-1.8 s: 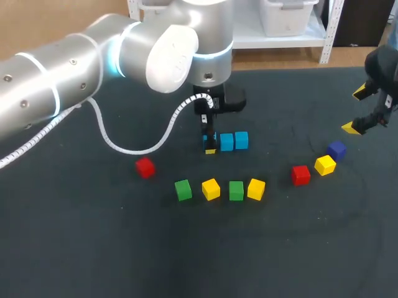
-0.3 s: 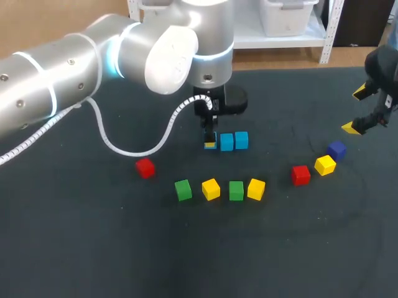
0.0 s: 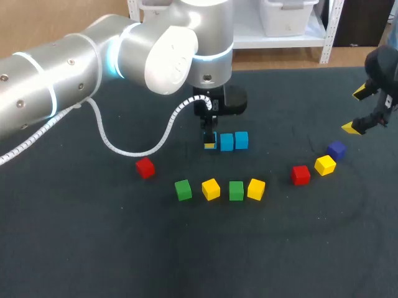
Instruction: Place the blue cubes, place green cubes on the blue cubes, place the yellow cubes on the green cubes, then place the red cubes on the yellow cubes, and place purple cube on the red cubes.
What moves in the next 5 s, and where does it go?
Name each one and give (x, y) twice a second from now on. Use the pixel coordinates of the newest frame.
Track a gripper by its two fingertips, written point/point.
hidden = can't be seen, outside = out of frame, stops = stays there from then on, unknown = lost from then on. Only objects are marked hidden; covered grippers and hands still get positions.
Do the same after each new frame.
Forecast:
green cube: (183, 190) (183, 190) (183, 190) (183, 190) (183, 190) (183, 190) (183, 189) (182, 187) (178, 170) (191, 142) (207, 132)
robot's left gripper: (210, 135)/(210, 145) (210, 127)/(211, 151) (196, 115)/(204, 140) (184, 122)/(196, 150) (175, 140)/(189, 171) (172, 152)/(182, 183) (180, 166)/(189, 197) (182, 176)/(185, 187) (181, 164)/(183, 175) (193, 130)/(193, 140) (214, 124)/(213, 134)

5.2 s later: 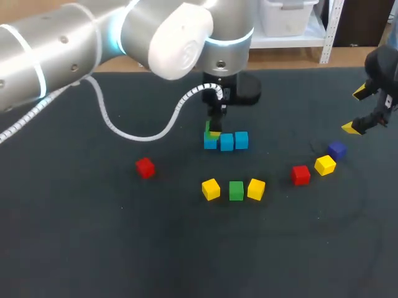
robot's left gripper: (216, 123)/(216, 132) (219, 121)/(219, 130) (219, 122)/(220, 131) (220, 125)/(221, 134) (218, 125)/(219, 134) (219, 125)/(220, 134) (216, 114)/(220, 140) (199, 106)/(208, 132) (180, 100)/(193, 126) (151, 92)/(172, 118) (120, 85)/(148, 106)

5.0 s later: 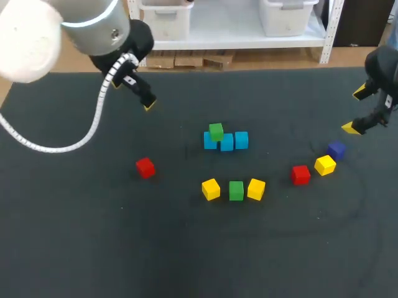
green cube: (236, 191) (236, 191) (236, 191) (236, 191) (236, 191) (236, 191) (236, 191) (236, 191) (236, 189) (236, 187) (240, 169)
robot's left gripper: (119, 85)/(146, 105) (104, 81)/(134, 100) (101, 80)/(131, 97) stops
robot's right gripper: (347, 129)/(357, 98) (347, 129)/(357, 98) (347, 129)/(357, 98) (347, 129)/(357, 98) (335, 128)/(340, 93) (292, 167)/(285, 129) (259, 194)/(253, 159) (243, 204)/(239, 171) (239, 207)/(237, 178) (237, 195)/(236, 184) (247, 170)/(246, 159)

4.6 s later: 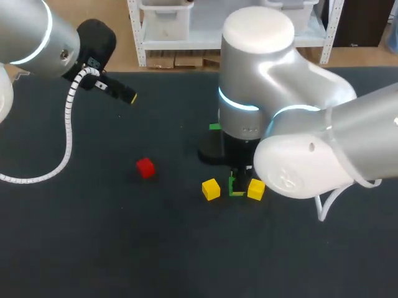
green cube: (236, 187) (241, 164) (244, 146) (242, 141) (240, 136) (238, 134) stops
robot's right gripper: (238, 192)/(237, 181) (248, 165)/(247, 154) (245, 150)/(244, 140) (240, 142)/(240, 132) (240, 141)/(240, 131) (239, 139)/(238, 130) (238, 139)/(238, 130) (237, 139)/(237, 129) (238, 143)/(238, 119) (252, 135)/(255, 107) (273, 136)/(275, 106)

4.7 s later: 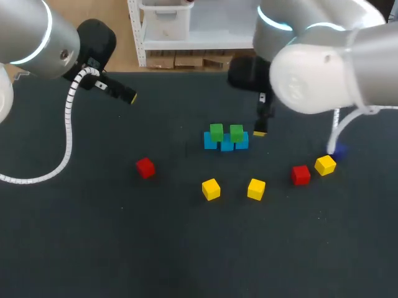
yellow cube: (256, 189) (256, 189) (256, 189) (256, 189) (256, 189) (255, 178) (248, 140) (236, 125) (230, 126) (229, 126) (227, 124)
robot's right gripper: (259, 134)/(261, 106) (273, 147)/(275, 117) (261, 182)/(268, 150) (260, 199)/(266, 169) (256, 200)/(260, 180) (257, 187)/(259, 175) (255, 140)/(254, 129) (235, 127)/(234, 116) (231, 129)/(230, 119) (230, 129)/(229, 119) (228, 127)/(228, 117)

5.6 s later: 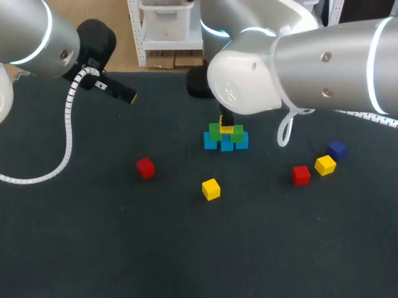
robot's right gripper: (228, 128)/(227, 117) (229, 135)/(228, 108) (234, 131)/(233, 108) (232, 132)/(231, 108) (232, 132)/(232, 110) (233, 131)/(233, 109) (235, 128)/(235, 105) (234, 127)/(235, 107) (246, 123)/(248, 94) (291, 124)/(288, 95) (327, 149)/(312, 120)

